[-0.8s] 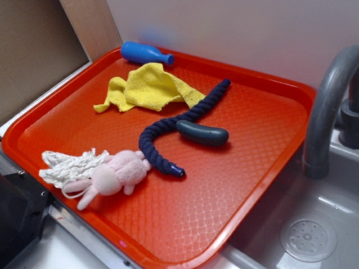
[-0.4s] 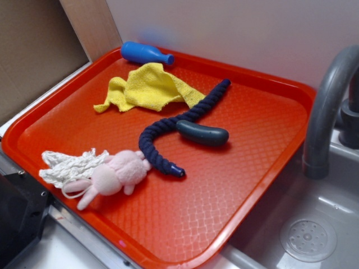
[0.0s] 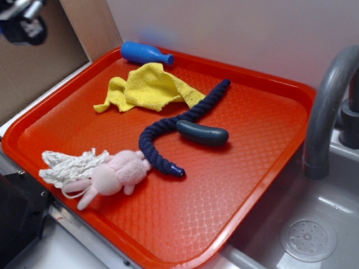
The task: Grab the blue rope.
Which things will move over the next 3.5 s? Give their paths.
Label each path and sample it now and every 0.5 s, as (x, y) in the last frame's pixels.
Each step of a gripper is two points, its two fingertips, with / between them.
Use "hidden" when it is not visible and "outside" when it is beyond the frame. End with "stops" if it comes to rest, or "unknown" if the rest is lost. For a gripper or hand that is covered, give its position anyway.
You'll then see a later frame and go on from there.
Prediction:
dark blue rope: (175, 123) (175, 123) (175, 123) (175, 122) (177, 120) (178, 117) (163, 120) (146, 110)
pink plush bunny: (112, 176) (112, 176) (112, 176) (112, 176) (112, 176) (112, 176) (103, 183) (104, 182)
robot's right gripper: outside/(36, 34) (69, 68)/(115, 63) (111, 95)/(152, 100) (136, 121)/(174, 126) (148, 128)/(179, 133) (152, 127)/(170, 131) (140, 124)/(157, 128) (123, 97)/(141, 102)

